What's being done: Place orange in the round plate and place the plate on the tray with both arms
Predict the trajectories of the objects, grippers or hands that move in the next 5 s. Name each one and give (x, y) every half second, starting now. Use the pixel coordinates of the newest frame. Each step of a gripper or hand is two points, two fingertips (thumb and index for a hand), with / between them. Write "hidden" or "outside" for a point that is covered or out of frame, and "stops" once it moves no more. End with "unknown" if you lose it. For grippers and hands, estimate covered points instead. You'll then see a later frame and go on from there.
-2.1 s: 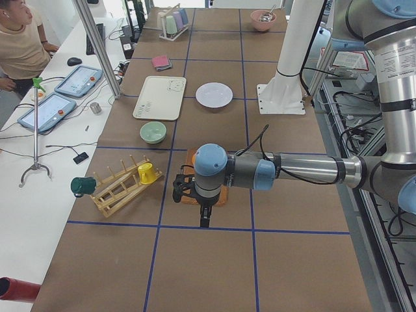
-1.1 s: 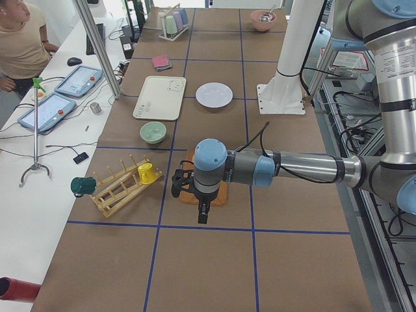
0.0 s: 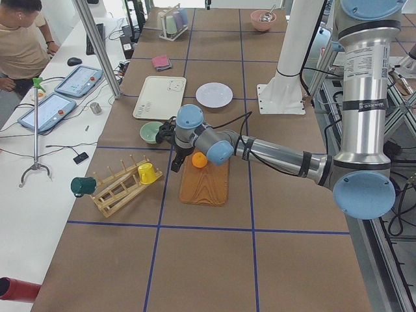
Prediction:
orange: (200, 160) (200, 160) (200, 160) (200, 160) (200, 160) (201, 150) (202, 124) (205, 98) (209, 89) (211, 92) (213, 96)
robot's left gripper: (178, 168)/(188, 152) (187, 162)/(194, 147) (195, 162)/(202, 148) (194, 164)/(201, 151) (194, 167)/(201, 153) (196, 160)/(202, 150) (195, 128)/(199, 118) (203, 102)/(205, 93) (207, 94)/(208, 86) (211, 98)/(212, 90) (210, 93)/(212, 84)
robot's right gripper: (209, 11)/(207, 6) (210, 11)/(208, 6) (210, 11)/(208, 6) (210, 11)/(208, 6) (210, 11)/(208, 6) (210, 11)/(208, 6) (209, 14)/(206, 8) (208, 18)/(204, 13) (206, 27)/(204, 23) (206, 35)/(205, 30) (206, 40)/(206, 36)

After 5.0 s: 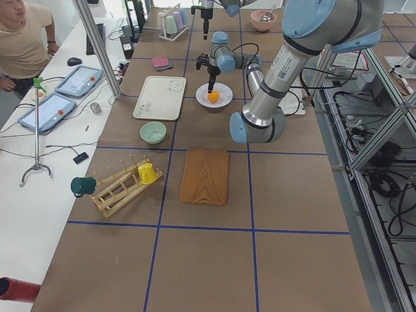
orange: (213, 96) (213, 96) (213, 96) (213, 96) (213, 96) (212, 96) (211, 97) (207, 95) (198, 88) (190, 81) (172, 83)
round white plate: (214, 95) (214, 95) (214, 95) (214, 95) (213, 95) (212, 95) (211, 95) (208, 93) (202, 86) (195, 79) (178, 82)
robot's left gripper: (210, 93)/(212, 84) (193, 107)/(200, 98) (170, 141)/(182, 130) (156, 197)/(165, 177) (160, 222)/(165, 197) (166, 223)/(171, 198) (168, 224)/(173, 199) (169, 224)/(173, 199) (172, 226)/(176, 201) (179, 225)/(184, 200) (179, 225)/(185, 201)
robot's right gripper: (206, 40)/(206, 37) (206, 54)/(208, 50) (212, 65)/(216, 64) (218, 70)/(224, 71) (224, 79)/(230, 82) (222, 84)/(227, 86) (216, 89)/(221, 90) (215, 90)/(217, 91) (211, 83)/(212, 83) (202, 73)/(202, 74) (183, 75)/(184, 76)

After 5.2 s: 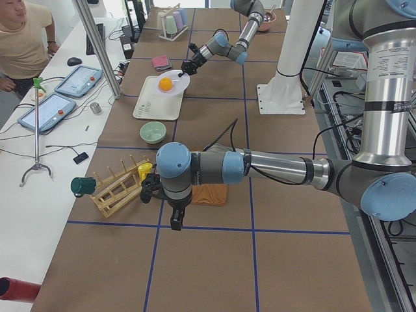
orange: (166, 84) (164, 88) (162, 92) (160, 95) stops
round white plate: (172, 83) (169, 87) (167, 92) (166, 95) stops
human hand on the left: (14, 83)/(15, 86) (14, 83)/(15, 86) (14, 83)/(15, 86) (14, 83)/(15, 86) (14, 83)/(15, 86) (14, 83)/(15, 86) (47, 64)/(52, 64) (71, 51)/(79, 50) (72, 53)/(80, 53) (73, 56)/(81, 57) (73, 57)/(81, 59)
robot's left gripper: (179, 225)/(185, 201) (179, 225)/(185, 200) (179, 225)/(185, 201) (180, 225)/(186, 201) (175, 224)/(182, 200) (182, 229)/(188, 205) (188, 232)/(193, 208) (189, 233)/(195, 208) (197, 233)/(202, 208) stops
robot's right gripper: (177, 79)/(178, 80) (171, 87)/(172, 88) (174, 86)/(179, 86) (179, 58)/(184, 53) (185, 27)/(184, 21) (201, 11)/(196, 6) (212, 9)/(207, 4) stops

